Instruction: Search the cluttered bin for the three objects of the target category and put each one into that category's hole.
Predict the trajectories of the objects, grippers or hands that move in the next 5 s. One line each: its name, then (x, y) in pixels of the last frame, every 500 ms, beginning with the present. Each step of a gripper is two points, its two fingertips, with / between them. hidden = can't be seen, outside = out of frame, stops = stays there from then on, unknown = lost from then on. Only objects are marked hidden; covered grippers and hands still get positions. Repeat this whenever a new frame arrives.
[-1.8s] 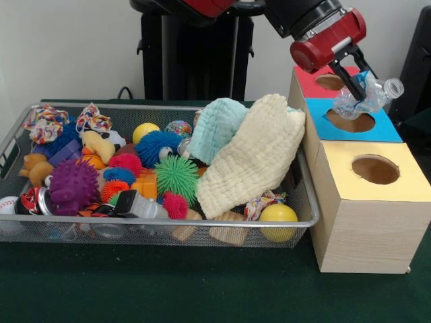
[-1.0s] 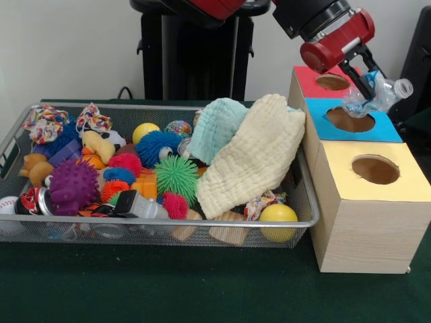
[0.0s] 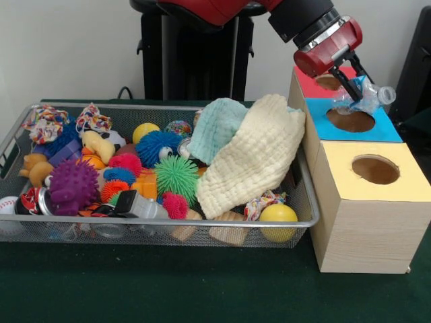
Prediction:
robot gripper: (358, 100)/(374, 85) (358, 97)/(377, 78) (356, 96)/(379, 75) (354, 95)/(378, 73) (352, 92)/(376, 72) (349, 90)/(374, 71) (345, 90)/(371, 71) (319, 89)/(346, 71) (266, 89)/(294, 75) (219, 93)/(247, 82) (181, 96)/(208, 89)

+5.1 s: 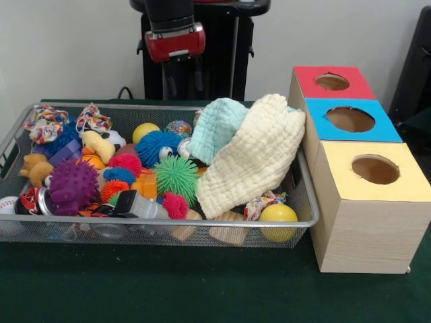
robot gripper: (174, 96)/(200, 90) (139, 96)/(166, 95) (100, 97)/(129, 97) (46, 98)/(78, 98) (37, 108)/(69, 109) (47, 122)/(77, 120) (31, 116)/(62, 114) (28, 114)/(59, 112) stops

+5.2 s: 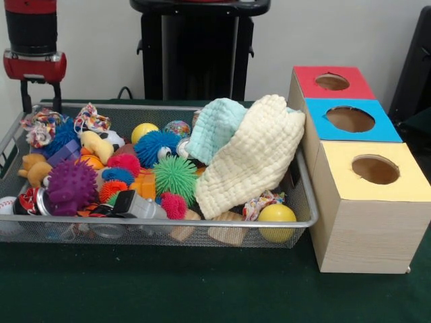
crumpled colorful paper: (42, 127) (42, 125) (42, 125) (42, 126) (43, 130) (39, 133) (35, 136) (33, 141) (33, 147) (38, 146) (64, 136)
crumpled colorful paper: (92, 120) (92, 120) (92, 120) (93, 120) (95, 125) (89, 130) (85, 133) (81, 137) (76, 142) (85, 142) (115, 132)
large blue spiky ball: (62, 139) (62, 139) (62, 139) (62, 139) (63, 141) (60, 143) (57, 144) (57, 147) (57, 150) (62, 151) (90, 147)
yellow plush duck: (97, 146) (97, 146) (97, 146) (97, 146) (95, 146) (94, 145) (93, 147) (92, 149) (91, 153) (96, 153) (124, 150)
blue toy block: (64, 155) (64, 155) (64, 155) (64, 155) (64, 155) (63, 156) (61, 158) (58, 162) (53, 169) (53, 174) (54, 176)
robot gripper: (28, 114)/(58, 114) (28, 106)/(59, 107) (29, 98)/(63, 100) (46, 118)/(77, 117) (57, 132)/(86, 131) (48, 137)/(80, 136) (41, 138)/(74, 138) (44, 142)/(70, 142) (50, 146)/(63, 146) (57, 144)/(70, 143) (82, 131)/(95, 127)

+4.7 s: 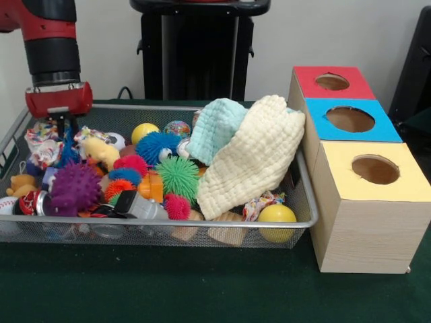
crumpled colorful paper: (44, 143) (77, 131) (109, 115) (129, 96) (131, 78) (135, 115) (130, 131) stops
crumpled colorful paper: (93, 140) (129, 127) (162, 112) (182, 95) (187, 75) (219, 134) (238, 183) (240, 189) stops
large blue spiky ball: (67, 151) (105, 144) (141, 134) (164, 118) (167, 95) (190, 149) (203, 185) (204, 189) stops
yellow plush duck: (101, 152) (139, 148) (165, 147) (169, 143) (166, 125) (212, 184) (232, 216) stops
cream cloth: (253, 158) (253, 158) (253, 158) (253, 158) (253, 158) (263, 156) (268, 152) stops
small soccer ball: (110, 146) (109, 146) (108, 145) (108, 145) (108, 145) (105, 144) (101, 144) stops
robot gripper: (62, 140)/(75, 137) (95, 124)/(108, 120) (126, 107)/(140, 102) (146, 87)/(160, 82) (149, 67)/(163, 62) (152, 62)/(178, 55) (170, 65)/(201, 57) (172, 81)/(205, 77) (132, 108)/(165, 110) (71, 118)/(106, 122) (23, 149)/(58, 155)

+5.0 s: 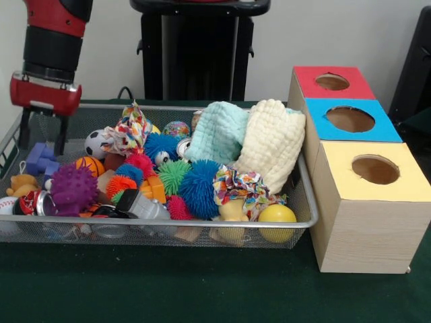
crumpled colorful paper: (128, 131) (128, 131) (128, 131) (126, 132) (126, 133) (140, 132) (164, 129) (170, 124) (170, 124) (170, 124) (175, 122)
large blue spiky ball: (204, 189) (204, 189) (204, 189) (204, 189) (204, 189) (208, 190) stops
purple spiky toy: (73, 190) (73, 190) (73, 190) (73, 190) (75, 191) (76, 190) (66, 181) (56, 172) stops
small basketball: (89, 172) (89, 172) (90, 172) (91, 172) (98, 172) (111, 163) (115, 147) (102, 142) stops
small soccer ball: (100, 144) (100, 144) (100, 144) (98, 145) (98, 145) (88, 141) (68, 136) (59, 135) stops
blue toy block: (55, 175) (55, 174) (52, 167) (50, 171) (58, 172) (78, 172) (94, 172) (86, 171) stops
orange toy block: (153, 190) (153, 190) (153, 190) (153, 190) (156, 190) (160, 190) (153, 185) (137, 180) stops
robot gripper: (23, 149)/(58, 155) (29, 173)/(63, 175) (37, 184)/(69, 184) (41, 184)/(69, 182) (53, 186)/(79, 181) (86, 179)/(105, 174) (137, 141)/(145, 138) (150, 93)/(158, 91) (143, 87)/(154, 89) (125, 116)/(144, 119) (140, 133)/(161, 134)

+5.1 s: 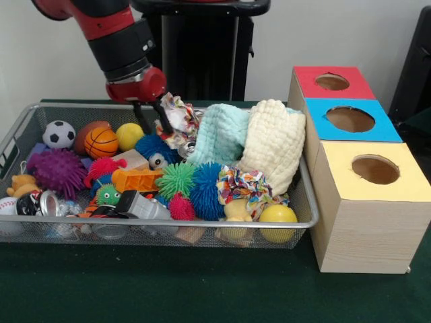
crumpled colorful paper: (177, 121) (195, 121) (205, 125) (220, 138) (233, 153) (239, 164) (241, 167) (232, 166) (206, 140) (118, 106) (20, 62)
crumpled colorful paper: (244, 188) (244, 188) (244, 188) (244, 188) (244, 188) (242, 188) (241, 188) (238, 188) (241, 187) (238, 201) (223, 212)
yellow plush duck: (236, 219) (236, 219) (236, 219) (236, 219) (236, 219) (235, 220) (234, 220) (232, 220) (234, 220) (238, 213) (243, 209)
light blue cloth: (224, 135) (228, 135) (232, 135) (240, 136) (252, 140) (261, 144) (263, 146) (262, 148) (242, 143) (157, 125) (64, 107)
cream cloth: (271, 151) (271, 151) (271, 151) (273, 152) (277, 154) (279, 157) (281, 158) (282, 160) (275, 155) (190, 153) (76, 154)
robot gripper: (148, 133)/(169, 134) (187, 130)/(212, 127) (200, 132)/(226, 131) (213, 141)/(236, 139) (230, 154)/(249, 150) (240, 169)/(260, 164) (239, 176)/(260, 169) (230, 176)/(244, 174) (208, 154)/(220, 155) (121, 121)/(134, 124) (20, 75)/(27, 79)

